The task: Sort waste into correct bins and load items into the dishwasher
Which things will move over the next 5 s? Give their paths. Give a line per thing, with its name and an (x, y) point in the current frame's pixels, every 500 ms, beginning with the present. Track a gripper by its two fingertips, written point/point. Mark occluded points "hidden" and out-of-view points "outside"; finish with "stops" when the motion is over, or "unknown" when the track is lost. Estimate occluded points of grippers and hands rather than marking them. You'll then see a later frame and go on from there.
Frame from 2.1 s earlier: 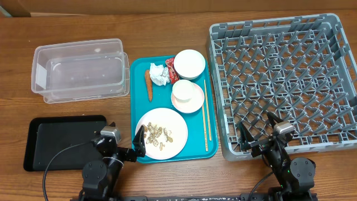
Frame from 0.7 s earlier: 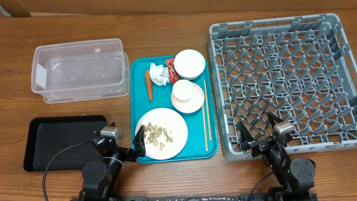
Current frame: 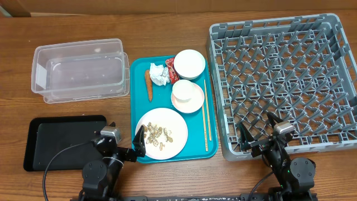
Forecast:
white cup: (184, 90) (184, 90) (184, 90) (184, 90) (184, 90) (184, 90) (184, 90) (185, 89) (188, 83) (189, 72) (190, 62)
robot's left gripper: (115, 124)/(142, 127) (115, 124)/(142, 127) (110, 124)/(138, 125) (110, 109)/(139, 119) (114, 76)/(146, 85) (151, 65)/(176, 67) (174, 82)/(192, 83) (178, 88)/(181, 88) (172, 60)/(172, 60) (172, 51)/(172, 51) (180, 56)/(180, 56)
robot's right gripper: (240, 123)/(267, 113) (240, 123)/(267, 113) (241, 122)/(268, 111) (239, 125)/(265, 109) (245, 90)/(274, 84) (234, 82)/(259, 81) (238, 82)/(264, 85) (238, 83)/(263, 87) (230, 76)/(252, 77) (195, 77)/(208, 60) (185, 71)/(194, 50)

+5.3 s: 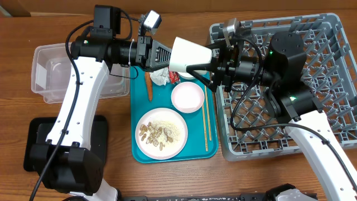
white cup: (190, 56) (211, 64) (258, 98) (256, 115) (256, 122) stops
pink bowl: (187, 97) (187, 97) (187, 97) (187, 97) (187, 97) (187, 97) (187, 97) (187, 97) (184, 100) (221, 73) (268, 57)
robot's left gripper: (182, 57)/(182, 57) (170, 58)/(175, 49) (152, 64)/(163, 53) (150, 68)/(164, 57) (158, 79)/(182, 76) (128, 88)/(153, 81) (68, 96)/(101, 80) (61, 100)/(95, 82) (63, 98)/(97, 81) (65, 96)/(98, 79) (68, 94)/(100, 78)
robot's right gripper: (187, 68)/(194, 52) (215, 66)/(225, 60) (262, 102)/(280, 109) (254, 110)/(276, 119) (248, 86)/(271, 94) (203, 100)/(223, 98) (196, 100)/(212, 99) (198, 102)/(206, 102) (201, 102)/(201, 102) (219, 75)/(219, 75) (288, 64)/(288, 64)

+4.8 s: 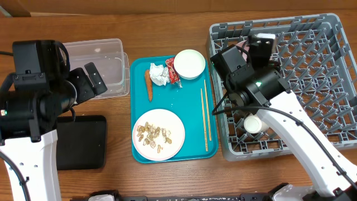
pink bowl: (249, 52) (298, 64) (291, 65) (289, 65) (289, 65) (287, 66) (285, 66) (277, 72) (266, 80) (259, 83) (259, 83)
robot's right gripper: (272, 65)/(272, 65) (304, 71)/(304, 71) (296, 72)/(297, 72) (298, 70)/(298, 70) (293, 73)/(293, 73) (292, 72)/(292, 72) (293, 68)/(293, 68) (287, 72)/(287, 72) (249, 72)/(266, 67) (195, 66)/(205, 68) (187, 73)/(197, 81)

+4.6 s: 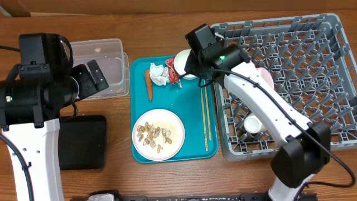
white bowl: (189, 64) (189, 64) (189, 64) (186, 68) (189, 60) (240, 26) (329, 48) (321, 57) (308, 64) (291, 66) (282, 68)
robot's right gripper: (192, 66)/(202, 70) (190, 74)/(199, 82) (199, 73)/(203, 78) (199, 80)/(200, 80) (207, 71)/(207, 71) (266, 41)/(266, 41) (333, 57)/(333, 57) (327, 64)/(327, 64) (311, 69)/(312, 69) (276, 62)/(292, 62) (220, 62)/(238, 63)

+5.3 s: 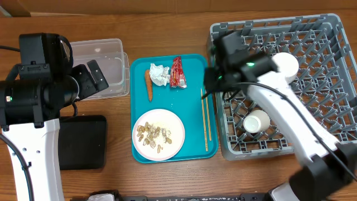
wooden chopstick: (204, 119) (204, 119) (199, 121) (205, 114) (221, 77) (223, 90) (225, 104) stops
robot's right gripper: (204, 87)/(214, 87) (196, 113)/(204, 111) (199, 118)/(205, 116) (196, 112)/(197, 112) (221, 69)/(221, 69) (219, 75)/(229, 72) (199, 95)/(208, 92) (205, 110)/(213, 108) (200, 114)/(205, 111) (207, 114)/(213, 111) (201, 114)/(208, 111)

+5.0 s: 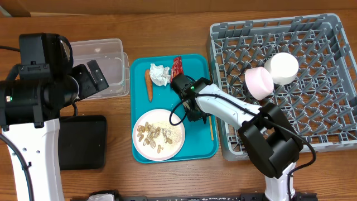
wooden chopstick: (209, 110) (209, 110) (209, 110) (209, 110) (209, 110) (208, 110) (208, 110) (206, 110) (200, 105) (194, 100) (193, 89)
robot's right gripper: (201, 114)/(208, 111) (204, 115)/(211, 112) (199, 114)/(206, 110) (203, 109)/(210, 106) (201, 111)/(211, 107) (196, 123)/(209, 115) (191, 122)/(203, 114) (195, 108)/(208, 103) (198, 114)/(207, 111) (196, 113)/(197, 113) (201, 81)/(202, 81)

